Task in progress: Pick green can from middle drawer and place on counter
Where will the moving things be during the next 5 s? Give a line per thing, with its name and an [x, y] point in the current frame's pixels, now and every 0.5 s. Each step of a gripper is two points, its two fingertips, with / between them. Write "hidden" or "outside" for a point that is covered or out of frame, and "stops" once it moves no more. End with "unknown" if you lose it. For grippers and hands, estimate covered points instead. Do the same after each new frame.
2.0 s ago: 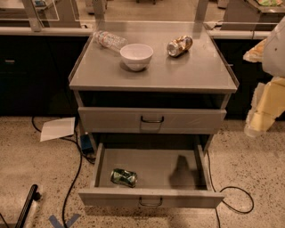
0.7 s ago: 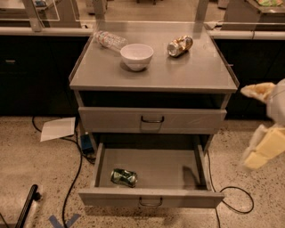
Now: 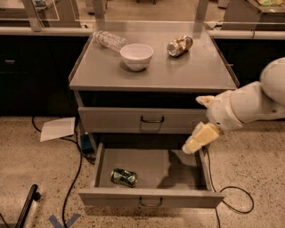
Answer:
robot gripper: [185, 151]/[196, 99] [171, 147]/[180, 101] [166, 147]/[175, 103] [160, 159]/[173, 118] [148, 174]/[165, 135] [148, 176]/[166, 137] [146, 179]/[166, 142] [138, 181]/[157, 146] [134, 181]/[153, 148] [136, 182]/[156, 151] [127, 180]/[147, 150]

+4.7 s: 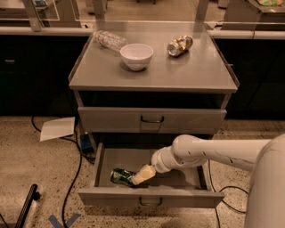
robot gripper: [134, 181]/[154, 151] [124, 179]/[143, 149] [119, 179]/[138, 149] [117, 179]/[137, 150] [114, 178]/[134, 149] [111, 178]/[132, 149] [110, 179]/[132, 150] [109, 181]/[133, 151] [110, 183]/[134, 153] [113, 184]/[135, 155] [115, 185]/[136, 158]

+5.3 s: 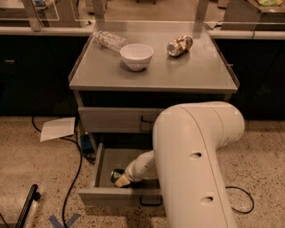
green can: [124, 178] [125, 175] [125, 175] [125, 173] [123, 169] [138, 165] [147, 162] [152, 152] [157, 142] [163, 130] [168, 119]
robot gripper: [117, 185]/[137, 159] [120, 180]/[132, 168] [120, 179]/[131, 168] [119, 178]/[131, 166] [118, 175]/[128, 161] [133, 171]/[143, 158] [142, 168]/[152, 156] [147, 159]/[157, 146] [151, 151]/[163, 136] [157, 140]/[169, 123] [163, 129]/[175, 110]

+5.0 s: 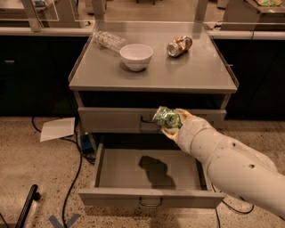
green can: [168, 119] [170, 113] [168, 110] [171, 96] [172, 81] [170, 70] [170, 61] [173, 58] [175, 56] [178, 56] [180, 55]
robot gripper: [163, 129]/[175, 110] [165, 124]/[178, 104] [163, 122]/[176, 101] [167, 107]/[179, 86] [169, 93]/[179, 71] [167, 81]/[177, 60] [167, 73]/[177, 52] [170, 69]/[180, 48] [173, 68]/[183, 46] [175, 67]/[185, 45] [178, 66]/[188, 45]

